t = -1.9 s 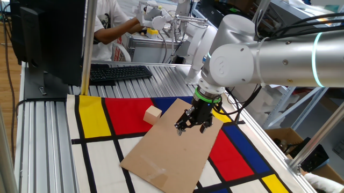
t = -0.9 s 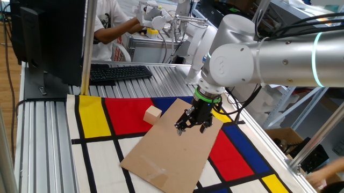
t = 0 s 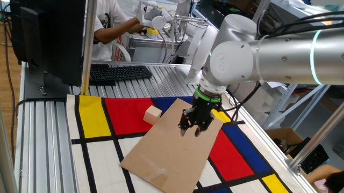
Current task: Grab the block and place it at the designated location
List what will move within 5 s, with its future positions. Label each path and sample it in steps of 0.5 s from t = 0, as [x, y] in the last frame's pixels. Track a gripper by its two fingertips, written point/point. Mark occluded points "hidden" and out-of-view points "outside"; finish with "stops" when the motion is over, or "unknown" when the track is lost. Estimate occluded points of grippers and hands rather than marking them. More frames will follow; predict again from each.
gripper: [182, 136]/[196, 137] [187, 137]/[190, 138] [187, 136]/[190, 138] [187, 136]/[190, 138] [187, 136]/[190, 138] [187, 137]/[190, 138] [188, 136]/[188, 136] [188, 137]/[188, 137] [187, 135]/[187, 135] [180, 127]/[180, 127] [168, 110]/[168, 110]

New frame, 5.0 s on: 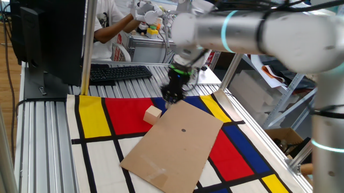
gripper: [168, 109]/[168, 109] [158, 103]/[158, 103] [159, 104]/[159, 104] [157, 103]/[157, 103] [156, 104]/[158, 105] [151, 103]/[160, 106] [147, 101]/[165, 108] [147, 105]/[165, 112] [146, 108]/[165, 115] stops

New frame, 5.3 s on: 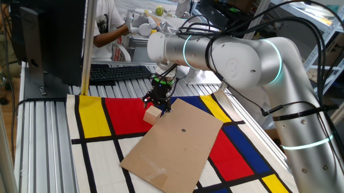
wooden block: [153, 115] [153, 115] [153, 115] [152, 115] [152, 115] [153, 116] [153, 115] [155, 113] [157, 111] [160, 109] [164, 109]
gripper: [145, 109]/[163, 117] [144, 111]/[161, 119] [145, 114]/[159, 120] [145, 114]/[159, 120] [147, 115]/[157, 120] [147, 115]/[158, 120] [148, 114]/[159, 118] [149, 111]/[160, 116] [151, 110]/[162, 114] [155, 109]/[166, 113] [158, 110]/[169, 113]

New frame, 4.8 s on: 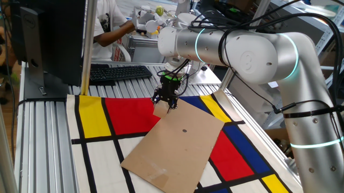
wooden block: [162, 109] [167, 109] [172, 114] [176, 116] stops
gripper: [156, 109]/[168, 113] [160, 110]/[171, 114] [166, 114]/[178, 117] [170, 118]/[181, 121] stops

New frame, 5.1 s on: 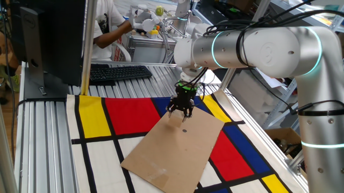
wooden block: [176, 117] [176, 117] [179, 118] [182, 121] [184, 124] [186, 125] stops
gripper: [170, 118]/[181, 122] [171, 118]/[182, 121] [174, 118]/[185, 122] [177, 121]/[188, 125] [179, 124]/[190, 128] [180, 125]/[191, 129] stops

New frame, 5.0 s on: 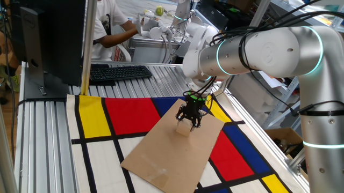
gripper: [179, 127]/[190, 132] [179, 127]/[190, 131] [179, 127]/[190, 132] [179, 127]/[190, 132] [180, 127]/[190, 132] [177, 123]/[194, 132] [178, 123]/[192, 130] [179, 117]/[195, 124] [180, 110]/[200, 117] [183, 112]/[199, 116] [186, 115]/[194, 116]

